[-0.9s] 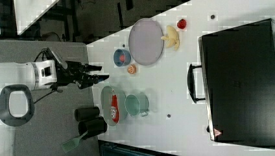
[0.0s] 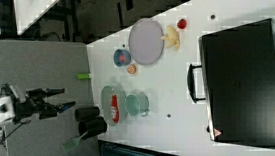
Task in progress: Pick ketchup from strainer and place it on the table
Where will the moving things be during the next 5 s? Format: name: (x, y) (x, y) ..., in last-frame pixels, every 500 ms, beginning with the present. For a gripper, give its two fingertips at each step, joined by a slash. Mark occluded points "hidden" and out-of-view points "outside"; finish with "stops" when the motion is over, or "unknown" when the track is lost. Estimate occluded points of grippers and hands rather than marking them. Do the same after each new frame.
red ketchup bottle: (114, 108) (114, 108) (114, 108) (114, 108) (114, 108) (113, 108) (109, 110) (94, 109) (76, 107) (94, 94) (111, 81)
black robot gripper: (64, 91)/(76, 103) (75, 99)/(82, 105) (85, 107)/(89, 107) (96, 108)/(99, 107) (108, 107)/(110, 107) (114, 107)/(116, 108) (111, 110)/(114, 111) (97, 110)/(100, 111) (80, 108)/(82, 109) (97, 95)/(100, 95) (115, 81)/(119, 82)

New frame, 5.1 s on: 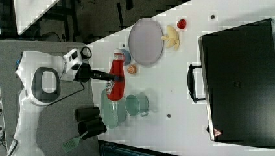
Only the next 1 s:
red ketchup bottle: (116, 78) (135, 79) (154, 87)
black robot gripper: (119, 78)/(123, 79) (137, 79)/(141, 80) (152, 88)/(156, 89)

